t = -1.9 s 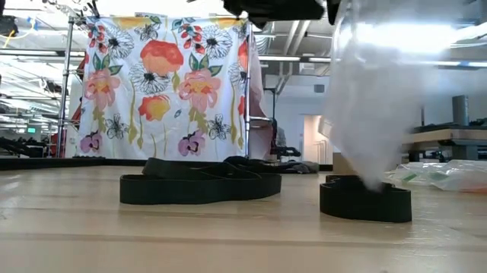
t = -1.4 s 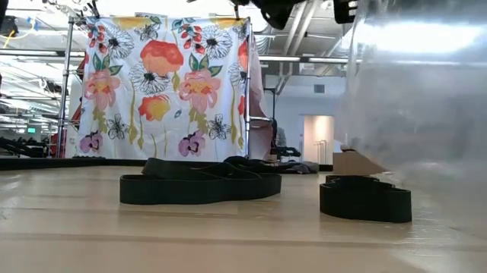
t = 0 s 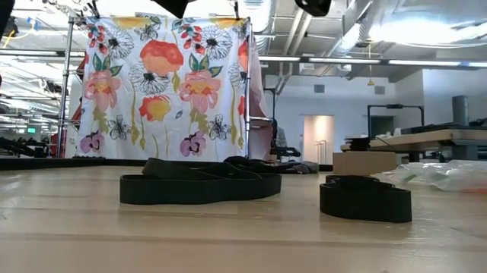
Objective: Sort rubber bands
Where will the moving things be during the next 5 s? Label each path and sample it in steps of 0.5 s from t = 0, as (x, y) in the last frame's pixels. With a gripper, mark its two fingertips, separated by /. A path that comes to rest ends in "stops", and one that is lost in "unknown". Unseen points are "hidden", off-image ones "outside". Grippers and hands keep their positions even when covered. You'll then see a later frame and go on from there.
clear plastic zip bag: (419, 8) (412, 11) hidden hidden hidden hidden (399, 37) (342, 88) (312, 104) (281, 119) (276, 127)
robot's left gripper: outside outside outside outside outside outside outside (292, 16)/(292, 16) (269, 60)/(269, 60) (254, 89)/(254, 89) (271, 107)/(271, 107)
robot's right gripper: outside outside outside outside outside outside outside (338, 48)/(337, 51) (330, 60)/(338, 62) (285, 59)/(294, 61) (276, 78)/(279, 83)

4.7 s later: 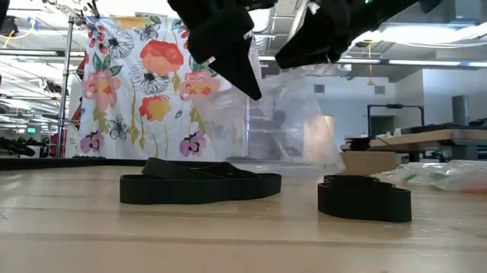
clear plastic zip bag: (269, 125) (280, 128) (289, 130) (286, 130) (286, 129) (291, 123) (265, 124) (257, 123) (266, 124) (279, 131) (280, 135)
robot's left gripper: (258, 94)/(258, 94) (271, 108)/(271, 108) (283, 95)/(283, 95) (282, 93)/(282, 93) (284, 91)/(284, 91) (285, 90)/(285, 90) (266, 107)/(266, 107) (231, 90)/(231, 90) (256, 96)/(256, 96) (274, 109)/(274, 109) (274, 109)/(274, 109)
robot's right gripper: (276, 58)/(281, 64) (279, 78)/(281, 83) (294, 99)/(295, 102) (296, 103)/(296, 103) (295, 97)/(295, 97) (302, 78)/(303, 78) (397, 26)/(396, 26) (368, 70)/(356, 73) (299, 47)/(301, 55) (293, 72)/(295, 80) (303, 92)/(304, 98)

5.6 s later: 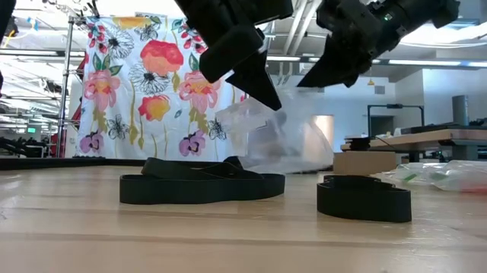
clear plastic zip bag: (277, 130) (288, 108) (279, 120) (296, 126) (297, 123) (297, 111) (300, 106) (300, 106) (298, 125) (296, 129) (296, 130)
black rubber band: (201, 171) (201, 171) (201, 171) (201, 171) (201, 171) (201, 171) (201, 171) (209, 164) (263, 85) (294, 49) (290, 58)
robot's left gripper: (278, 107)/(278, 107) (303, 90)/(303, 90) (295, 90)/(300, 92) (247, 25)/(252, 25) (232, 95)/(228, 92) (211, 160)/(204, 158) (207, 172)/(202, 168) (228, 151)/(228, 150) (281, 45)/(281, 45) (296, 9)/(296, 9) (286, 29)/(286, 29)
robot's right gripper: (299, 90)/(299, 90) (286, 58)/(286, 58) (293, 73)/(293, 73) (317, 85)/(317, 85) (317, 85)/(317, 85) (322, 76)/(322, 76) (325, 70)/(325, 70) (325, 70)/(325, 70) (318, 89)/(318, 89) (317, 93)/(317, 93) (317, 94)/(317, 94)

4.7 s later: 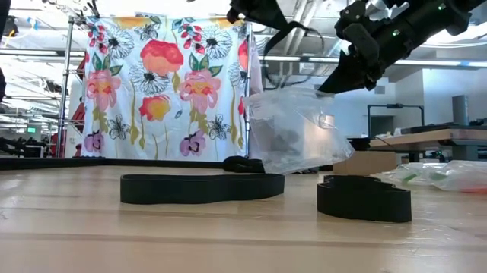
clear plastic zip bag: (296, 130) (296, 130) (294, 129) (298, 132) (302, 135) (306, 139) (306, 139) (304, 136) (302, 130) (306, 124) (306, 125)
black rubber band: (293, 55) (287, 61) (289, 56) (289, 65) (289, 75) (288, 84) (285, 89) (286, 93) (288, 94) (281, 100) (276, 109)
robot's left gripper: (287, 26)/(287, 26) (287, 33)/(287, 33) (292, 26)/(292, 26) (302, 48)/(302, 48) (299, 48)/(299, 48) (286, 58)/(286, 58) (275, 70)/(275, 70) (285, 78)/(285, 78) (301, 96)/(301, 96) (291, 109)/(291, 109) (281, 116)/(281, 116)
robot's right gripper: (317, 94)/(317, 94) (317, 94)/(317, 94) (315, 92)/(315, 92) (314, 91)/(314, 91) (321, 103)/(321, 103) (323, 102)/(323, 102) (324, 102)/(324, 102) (320, 98)/(320, 98) (316, 92)/(316, 92) (311, 83)/(311, 83) (308, 87)/(308, 87)

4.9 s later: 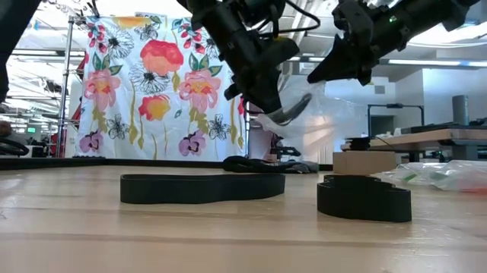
clear plastic zip bag: (308, 121) (298, 134) (294, 135) (308, 117) (324, 97) (319, 102) (312, 116) (303, 127) (288, 128) stops
black rubber band: (279, 106) (271, 116) (272, 116) (298, 112) (326, 107) (318, 114) (310, 127) (301, 139) (284, 143) stops
black rubber band: (202, 188) (202, 188) (202, 188) (202, 188) (202, 188) (228, 153) (277, 87) (317, 32) (300, 45) (292, 62) (288, 56)
robot's left gripper: (280, 118)/(280, 118) (286, 98)/(286, 98) (281, 96)/(286, 96) (270, 8)/(273, 4) (242, 91)/(241, 87) (242, 192)/(243, 191) (244, 158)/(245, 158) outside (301, 22)/(301, 22) (292, 50)/(292, 50) (297, 47)/(297, 47)
robot's right gripper: (309, 79)/(309, 79) (303, 99)/(303, 99) (304, 94)/(304, 94) (338, 82)/(338, 82) (348, 57)/(348, 57) (348, 57)/(348, 57) (346, 61)/(346, 61) (331, 91)/(331, 91) (320, 89)/(320, 89) stops

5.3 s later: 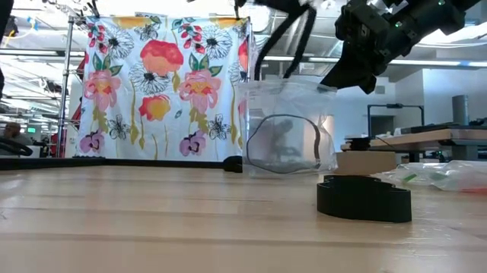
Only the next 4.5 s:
black rubber band: (285, 47) (305, 24) (310, 41) (302, 47) (293, 53) (291, 46) (293, 40) (294, 38) (299, 37) (299, 39)
robot's left gripper: (300, 17)/(300, 17) outside (313, 15)/(313, 15) (309, 23)/(309, 23) (295, 38)/(295, 38) (294, 17)/(294, 17) (299, 12)/(299, 12) stops
robot's right gripper: (318, 89)/(318, 89) (318, 89)/(318, 89) (315, 85)/(315, 85) (315, 86)/(315, 86) (315, 87)/(315, 87) (316, 88)/(316, 88) (316, 87)/(316, 87) (313, 84)/(313, 84) stops

